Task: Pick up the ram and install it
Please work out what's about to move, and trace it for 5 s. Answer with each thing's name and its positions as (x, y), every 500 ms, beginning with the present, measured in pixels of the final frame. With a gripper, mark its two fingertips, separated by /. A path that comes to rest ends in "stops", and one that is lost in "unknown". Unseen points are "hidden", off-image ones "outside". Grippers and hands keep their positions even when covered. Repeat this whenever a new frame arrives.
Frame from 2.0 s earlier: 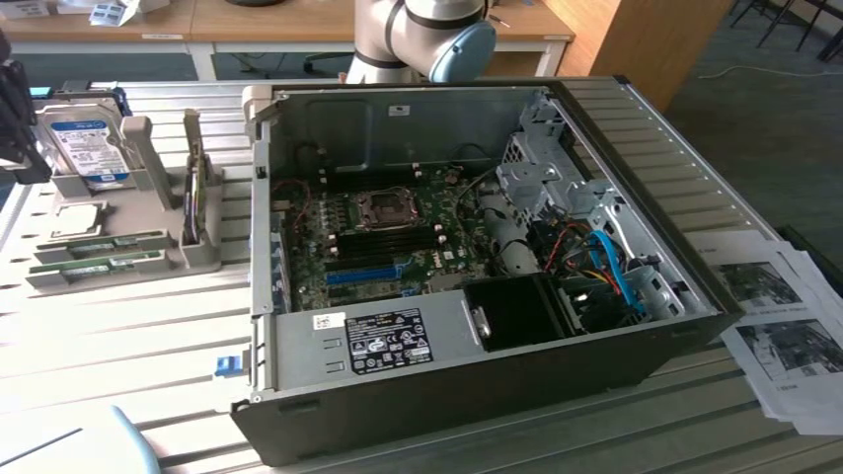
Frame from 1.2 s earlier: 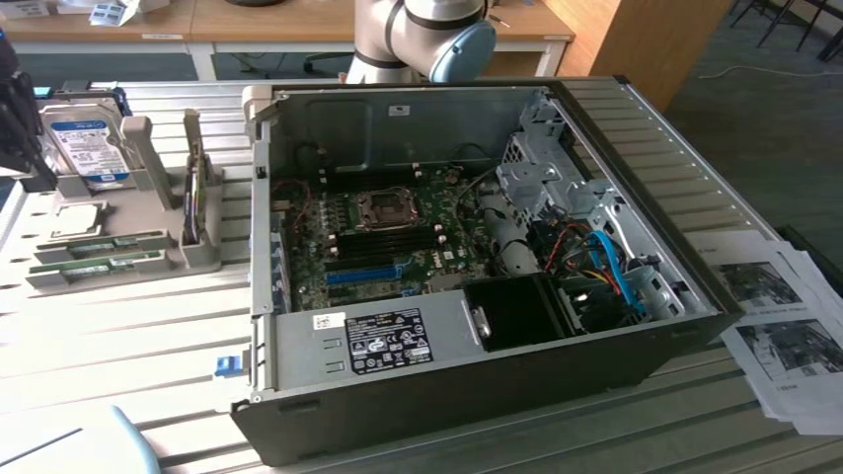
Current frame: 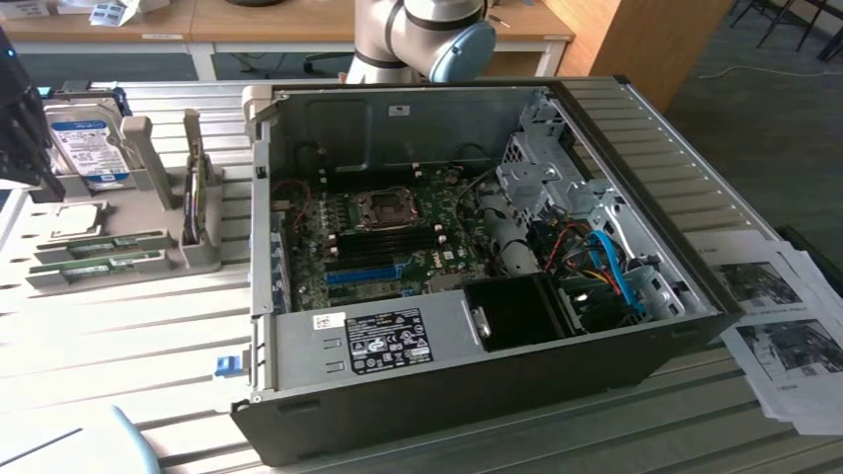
black robot gripper: (47, 203)/(51, 195) (51, 208)/(55, 200) (54, 212)/(58, 205) (58, 217)/(62, 209) (62, 222)/(66, 214) (66, 227)/(70, 219) (69, 232)/(73, 224) (72, 236)/(76, 228) stops

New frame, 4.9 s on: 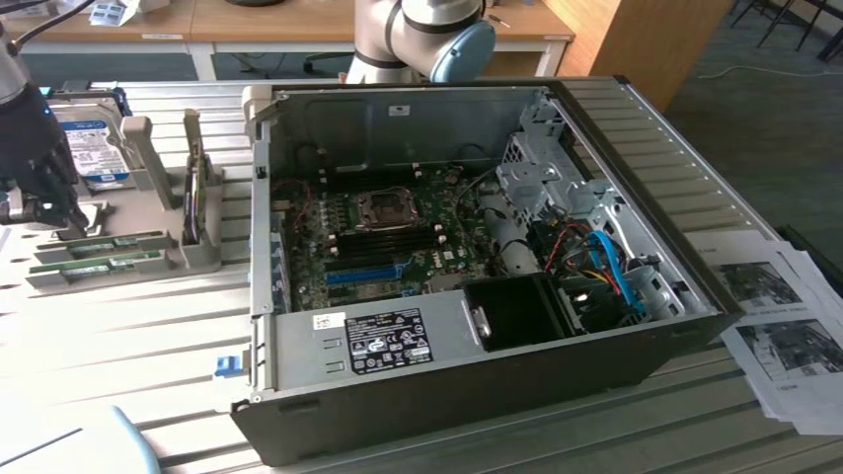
black robot gripper: (71, 238)/(75, 230) (74, 243)/(78, 235) (76, 248)/(80, 240) (79, 252)/(83, 244) (81, 255)/(85, 247) (82, 255)/(86, 247) (86, 254)/(90, 246) (92, 252)/(96, 245) (100, 251)/(104, 243) stops

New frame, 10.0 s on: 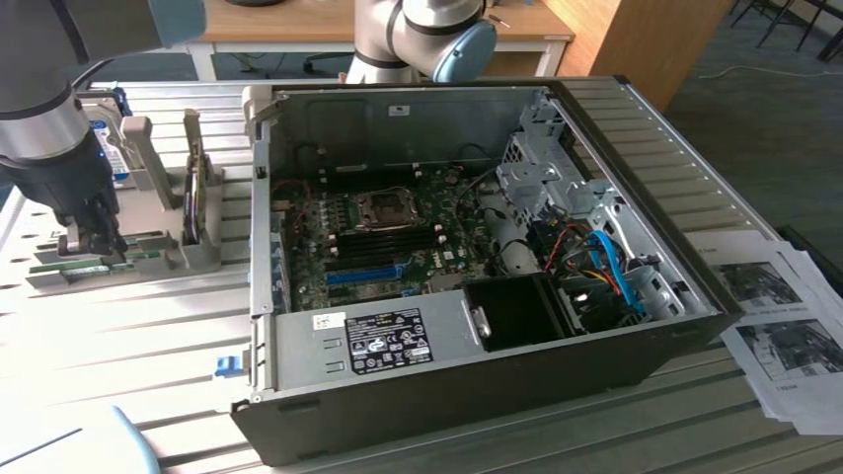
green RAM stick: (96, 266) (96, 266) (96, 266) (96, 264) (96, 264) (96, 263) (96, 263) (94, 260) (93, 258) (90, 254) (87, 249)
black robot gripper: (113, 265)/(117, 257) (113, 265)/(116, 257) (113, 264)/(115, 257) (113, 262)/(115, 258) (113, 262)/(115, 258) (113, 262)/(115, 258) (113, 262)/(114, 258) (111, 259)/(113, 255) (110, 256)/(111, 253) (107, 252)/(108, 248) (103, 247)/(105, 243)

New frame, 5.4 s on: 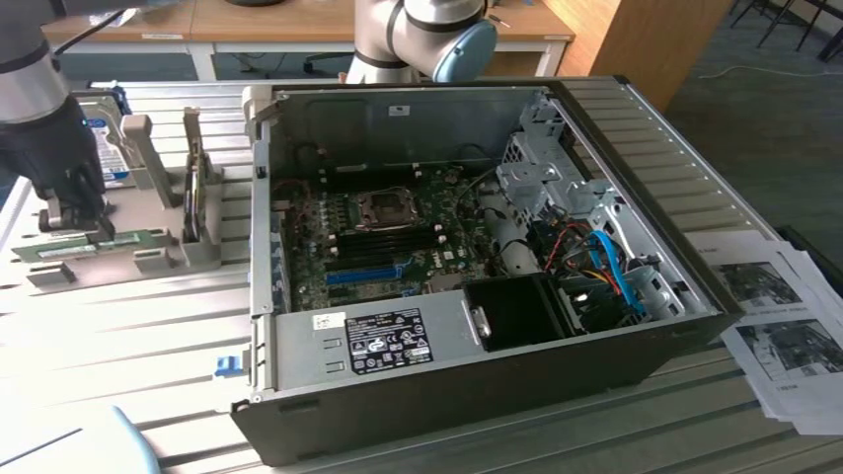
green RAM stick: (84, 245) (81, 240) (78, 236) (75, 231) (72, 226) (68, 221) (65, 216) (60, 207) (55, 200) (51, 193) (47, 185)
black robot gripper: (100, 242)/(101, 238) (97, 237)/(98, 233) (93, 232)/(94, 228) (90, 227)/(91, 223) (86, 222)/(88, 218) (83, 217)/(85, 213) (79, 212)/(81, 208) (74, 203)/(76, 199) (70, 196)/(71, 192) (65, 189)/(66, 185) (59, 181)/(60, 177)

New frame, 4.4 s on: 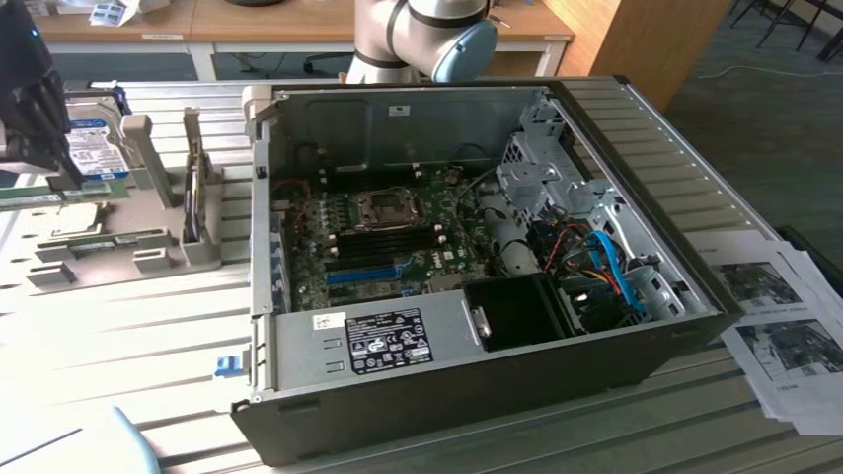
green RAM stick: (51, 195) (48, 186) (44, 179) (40, 171) (35, 164) (30, 156) (26, 149) (22, 143) (18, 137) (14, 129) (11, 122)
black robot gripper: (66, 191)/(67, 187) (60, 182)/(62, 178) (55, 175)/(56, 171) (50, 167)/(51, 163) (44, 159)/(46, 155) (39, 151)/(40, 147) (33, 143)/(34, 139) (28, 135)/(29, 131) (23, 128)/(25, 124) (18, 120)/(20, 116) (14, 113)/(16, 109)

